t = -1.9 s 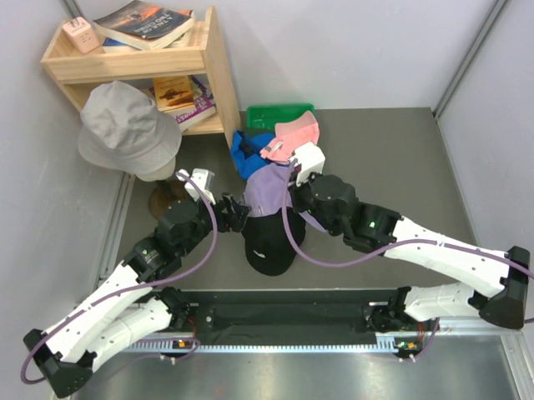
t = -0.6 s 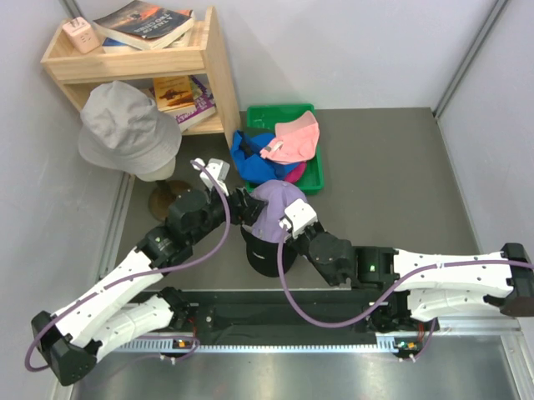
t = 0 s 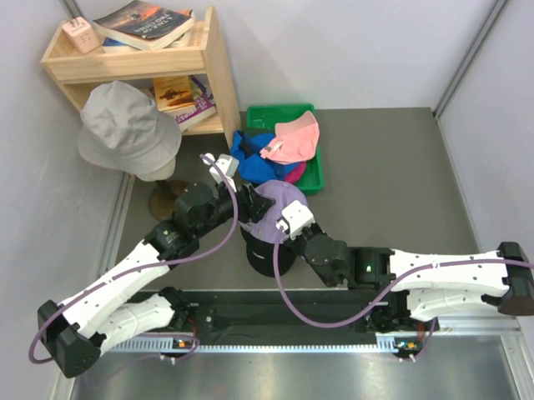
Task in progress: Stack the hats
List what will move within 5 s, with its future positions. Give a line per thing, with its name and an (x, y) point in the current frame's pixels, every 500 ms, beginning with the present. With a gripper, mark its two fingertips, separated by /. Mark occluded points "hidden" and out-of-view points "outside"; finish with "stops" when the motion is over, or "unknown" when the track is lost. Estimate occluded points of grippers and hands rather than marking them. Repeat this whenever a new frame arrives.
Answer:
robot's left gripper: (259, 195)/(274, 200) (267, 195)/(274, 198) (268, 198)/(268, 198) (260, 210)/(260, 210) (254, 216)/(254, 216) (226, 212)/(251, 221) (228, 142)/(259, 145) (229, 108)/(257, 105) (235, 138)/(262, 136) (234, 159)/(261, 157) (232, 157)/(259, 155)
robot's right gripper: (289, 218)/(289, 218) (288, 220)/(288, 220) (288, 222)/(288, 222) (283, 232)/(304, 214) (282, 219)/(304, 199) (287, 226)/(310, 204) (319, 162)/(344, 157) (297, 118)/(317, 116) (286, 150)/(307, 145) (288, 161)/(306, 155) (296, 159)/(302, 158)

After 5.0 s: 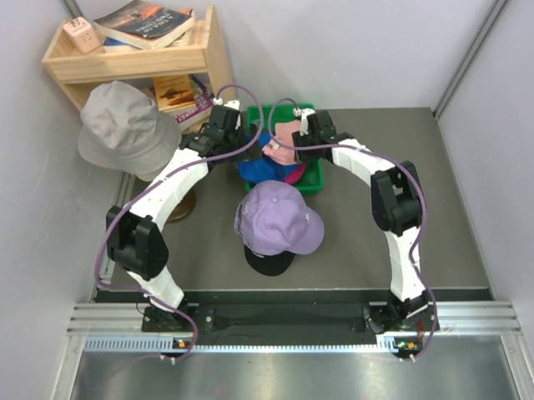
light pink cap: (292, 142) (291, 140) (301, 129) (310, 120) (315, 135) (297, 182) (283, 202) (282, 208) stops
robot's left gripper: (232, 157)/(259, 155) (233, 153)/(260, 150) (242, 129)/(269, 126) (249, 98)/(272, 90) (254, 96)/(275, 87) (233, 103)/(256, 93) (231, 134)/(253, 125) (223, 164)/(246, 157) (223, 176)/(246, 170) (232, 180)/(243, 178) (236, 185)/(236, 185)
robot's right gripper: (295, 160)/(302, 158) (299, 154)/(299, 154) (314, 99)/(315, 99) (325, 98)/(325, 98) (336, 96)/(336, 96) (301, 153)/(301, 153) (285, 172)/(285, 172) (281, 172)/(281, 172) (278, 173)/(278, 173) stops

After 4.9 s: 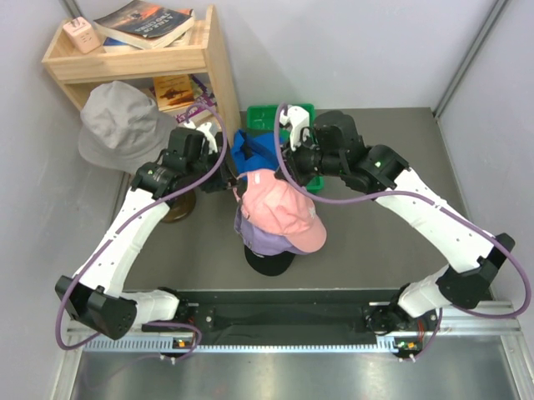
robot's left gripper: (235, 184)/(237, 183) (233, 196)/(233, 196) (229, 208)/(229, 208) (226, 213)/(226, 213) (226, 211)/(226, 211) (226, 213)/(226, 213) (226, 214)/(226, 214) (225, 215)/(225, 215) (226, 217)/(226, 217) (227, 218)/(227, 218) (221, 211)/(221, 211)
robot's right gripper: (276, 175)/(276, 175) (270, 181)/(278, 173) (292, 185)/(315, 179) (319, 201)/(337, 210) (319, 210)/(333, 223) (314, 217)/(324, 230) (317, 217)/(323, 228) (323, 209)/(326, 219) (320, 205)/(322, 215) (319, 207)/(320, 210) (319, 204)/(320, 206)

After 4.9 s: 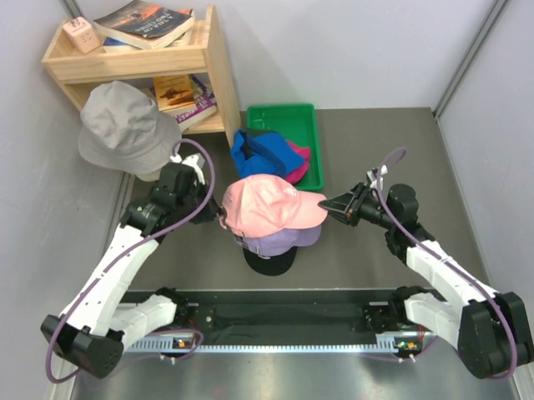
light pink cap: (272, 206) (277, 209) (282, 216) (285, 219) (283, 220) stops
blue cap: (264, 156) (264, 156) (264, 156) (264, 156) (264, 156) (264, 156) (264, 156) (266, 157) (266, 157) (265, 156) (258, 143)
robot's left gripper: (222, 212)/(222, 212) (223, 211)/(223, 211) (228, 220)/(228, 220) (232, 225)/(232, 225) (235, 228)/(235, 228) (213, 214)/(238, 208) (213, 183)/(242, 177) (227, 172)/(249, 167) (237, 166)/(242, 165) (233, 170)/(233, 170) (233, 141)/(233, 141)
robot's right gripper: (319, 204)/(319, 206) (325, 207)/(325, 208) (331, 218)/(332, 219) (332, 228)/(333, 229) (339, 232)/(340, 233) (341, 215)/(358, 225) (346, 184)/(365, 194) (351, 165)/(371, 175) (352, 164)/(372, 174) (352, 160)/(372, 169) (347, 149)/(366, 157)

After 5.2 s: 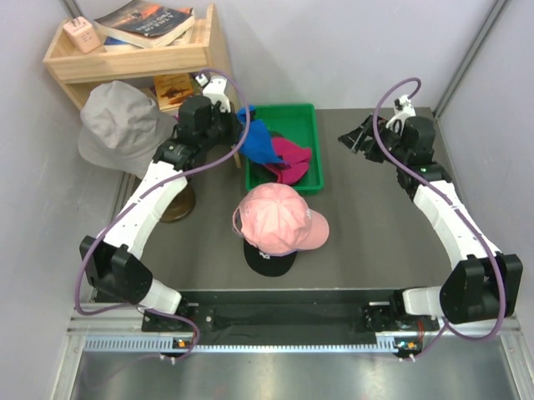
blue cap: (256, 138) (262, 130) (282, 101) (292, 107) (304, 107) (314, 111) (305, 122) (284, 141) (279, 195) (270, 211) (271, 210)
robot's left gripper: (243, 127)/(243, 127) (268, 93)/(268, 93) (282, 64)/(282, 64) (303, 58)/(303, 58) (315, 58)/(315, 58) (314, 56)/(314, 56) (298, 61)/(298, 61) (250, 96)/(250, 96) (230, 148)/(230, 148) (225, 170)/(225, 170) (236, 162)/(236, 162)
robot's right gripper: (339, 139)/(356, 145) (332, 131)/(347, 136) (323, 158)/(339, 151) (312, 154)/(327, 143) (298, 160)/(306, 149) (307, 152)/(314, 142) (310, 153)/(310, 153) (298, 155)/(298, 155) (298, 197)/(298, 198) (297, 202)/(300, 212) (303, 210)/(307, 221)

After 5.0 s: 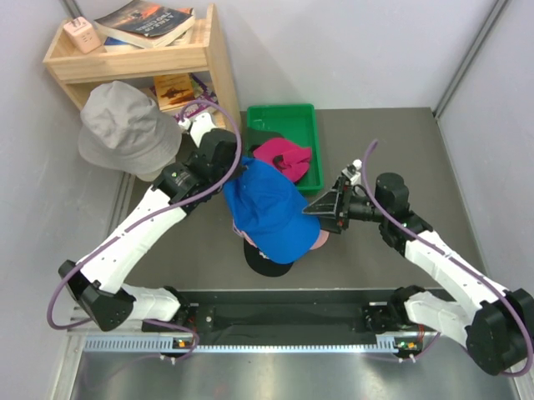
blue cap: (271, 210) (267, 204) (265, 204) (270, 202) (275, 206) (276, 205) (279, 207) (283, 213) (285, 218) stops
robot's left gripper: (236, 162)/(236, 162) (240, 152)/(240, 152) (238, 153)/(238, 153) (226, 166)/(226, 166) (231, 182)/(231, 182) (220, 182)/(231, 175) (186, 180)/(210, 165) (205, 185)/(229, 173) (211, 188)/(230, 179) (218, 202)/(236, 194) (216, 209)/(234, 202)
robot's right gripper: (303, 210)/(307, 221) (302, 224)/(306, 236) (289, 238)/(291, 241) (305, 216)/(306, 217) (313, 203)/(315, 209) (315, 198)/(315, 199) (318, 200)/(318, 200) (327, 213)/(327, 213) (327, 220)/(327, 221) (326, 215)/(330, 223) (327, 209)/(338, 221)

